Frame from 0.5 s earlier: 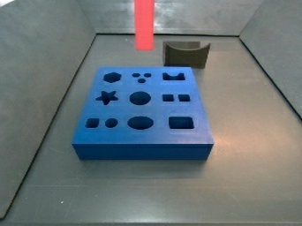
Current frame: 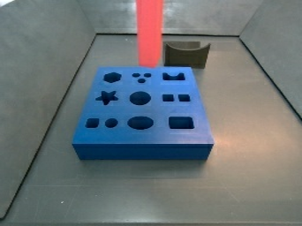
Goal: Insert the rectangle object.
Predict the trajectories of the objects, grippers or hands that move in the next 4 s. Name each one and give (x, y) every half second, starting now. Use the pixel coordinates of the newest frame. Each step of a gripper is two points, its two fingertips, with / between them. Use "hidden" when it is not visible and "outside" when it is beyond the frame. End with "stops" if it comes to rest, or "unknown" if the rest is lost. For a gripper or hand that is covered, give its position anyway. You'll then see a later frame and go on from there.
red rectangular peg: (150, 20) (169, 34) (188, 48) (191, 61) (189, 74) (188, 86) (187, 96) (186, 105) (186, 111)
robot gripper: outside outside (208, 32)/(184, 27) (204, 46)/(186, 38) (198, 63)/(188, 53) (194, 79)/(190, 66) (193, 88)/(189, 76) (192, 98)/(188, 85) (191, 104)/(188, 91)

